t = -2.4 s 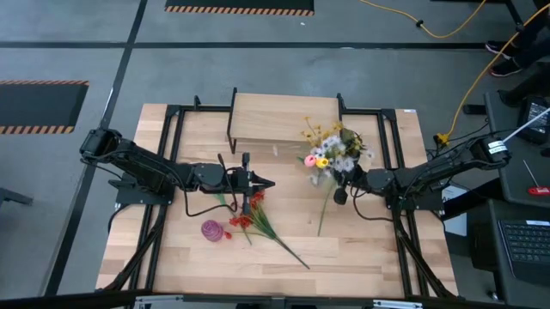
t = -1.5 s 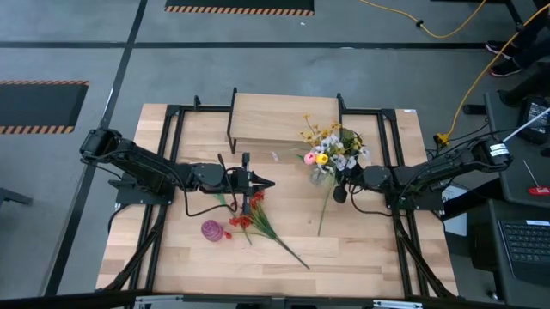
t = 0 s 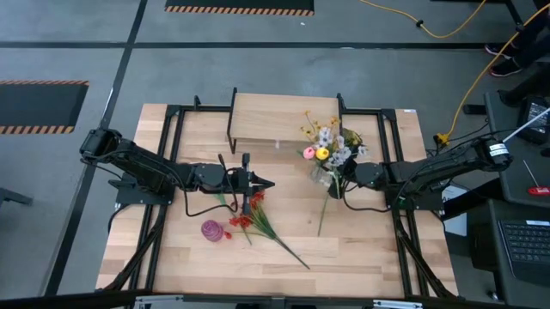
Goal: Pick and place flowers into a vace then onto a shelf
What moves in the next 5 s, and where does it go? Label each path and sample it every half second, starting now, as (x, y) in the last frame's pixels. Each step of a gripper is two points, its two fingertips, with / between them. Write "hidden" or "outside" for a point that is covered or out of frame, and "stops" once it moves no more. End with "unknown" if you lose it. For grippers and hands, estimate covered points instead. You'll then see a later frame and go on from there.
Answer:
robot's left gripper: (275, 184)/(275, 184) (275, 184)/(275, 184) (275, 184)/(275, 184) (275, 184)/(275, 184) (275, 184)/(275, 184) (275, 184)/(275, 184) (275, 184)/(275, 184) (273, 183)/(273, 183) (266, 182)/(266, 182) (260, 180)/(260, 180) (260, 182)/(260, 182)
robot's right gripper: (321, 166)/(324, 159) (321, 167)/(324, 160) (323, 166)/(326, 161) (325, 164)/(325, 164) (324, 165)/(324, 165) (323, 166)/(324, 163) (326, 166)/(329, 159) (334, 169)/(337, 162) (336, 178)/(336, 178) (337, 186)/(337, 186) (334, 190)/(334, 190)

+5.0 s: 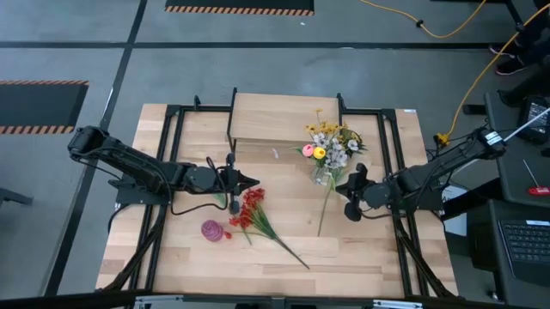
red tulip: (225, 206) (225, 206) (225, 206) (225, 206) (225, 206) (225, 206) (225, 206) (223, 206) (221, 200) (219, 182) (211, 160)
robot's left gripper: (260, 182)/(260, 182) (250, 178)/(251, 178) (233, 176)/(234, 176) (222, 181)/(222, 181) (210, 187)/(213, 187) (210, 193)/(218, 191) (215, 196)/(222, 193) (214, 195)/(219, 193) (219, 186)/(219, 186) (218, 173)/(218, 173) (210, 152)/(210, 152)

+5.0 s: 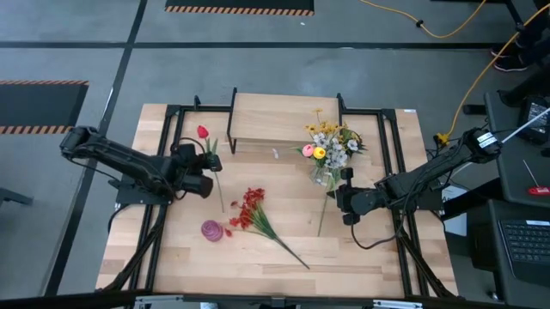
red tulip: (211, 160) (214, 150) (216, 168) (212, 174) (206, 177) (199, 179) (198, 190) (201, 197) (209, 200) (214, 205) (209, 216)
robot's left gripper: (210, 152)/(210, 152) (215, 141)/(215, 141) (217, 164)/(218, 164) (222, 190)/(222, 190) (217, 197)/(217, 197) (207, 184)/(207, 184) (203, 194)/(203, 194) (205, 201)/(205, 201) (212, 198)/(212, 199) (219, 204)/(219, 204) (211, 218)/(211, 218)
robot's right gripper: (327, 194)/(327, 194) (323, 195)/(323, 195) (320, 199)/(319, 199) stops

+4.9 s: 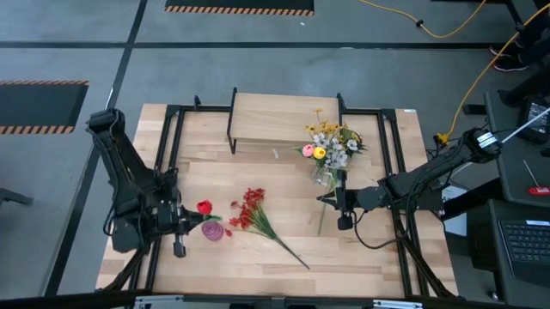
red tulip: (209, 215) (211, 219) (210, 220) (214, 221) (220, 212) stops
robot's left gripper: (210, 215)/(210, 216) (211, 220)/(211, 220) (210, 218)/(210, 222) (200, 226)/(201, 234) (208, 204)/(210, 212) (210, 184)/(210, 185) (211, 168)/(211, 168) (214, 162)/(214, 162) stops
robot's right gripper: (317, 199)/(317, 199) (317, 199)/(317, 199) (317, 199)/(317, 199) (317, 199)/(317, 199) (317, 199)/(317, 199) (317, 199)/(317, 199) (319, 202)/(319, 201) (323, 196)/(323, 196) (330, 195)/(330, 195) (336, 196)/(336, 196) (332, 198)/(336, 196)

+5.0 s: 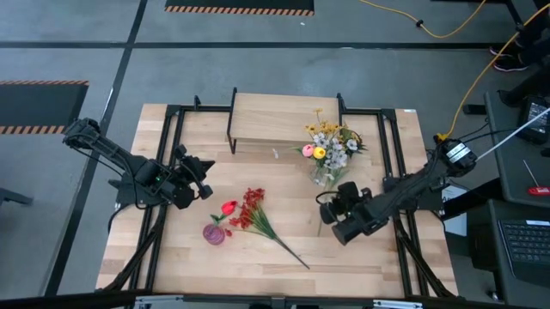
white tulip: (329, 193) (329, 193) (329, 193) (329, 193) (330, 192) (334, 195) (337, 202) (328, 213) (308, 206) (291, 193) (282, 179)
robot's left gripper: (214, 162)/(215, 162) (214, 162)/(214, 162) (214, 162)/(214, 162) (214, 162)/(214, 162) (214, 162)/(214, 162) (214, 162)/(214, 162) (214, 162)/(214, 162) (214, 162)/(214, 162) (214, 162)/(214, 162) (228, 168)/(228, 168) (236, 176)/(236, 177)
robot's right gripper: (332, 198)/(336, 196) (328, 199)/(334, 197) (326, 199)/(333, 197) (325, 200)/(331, 198) (328, 200)/(333, 199) (337, 204)/(337, 204) (342, 214)/(342, 214) (347, 233)/(347, 233) (329, 223)/(329, 223) (311, 205)/(311, 205) (296, 191)/(296, 191)

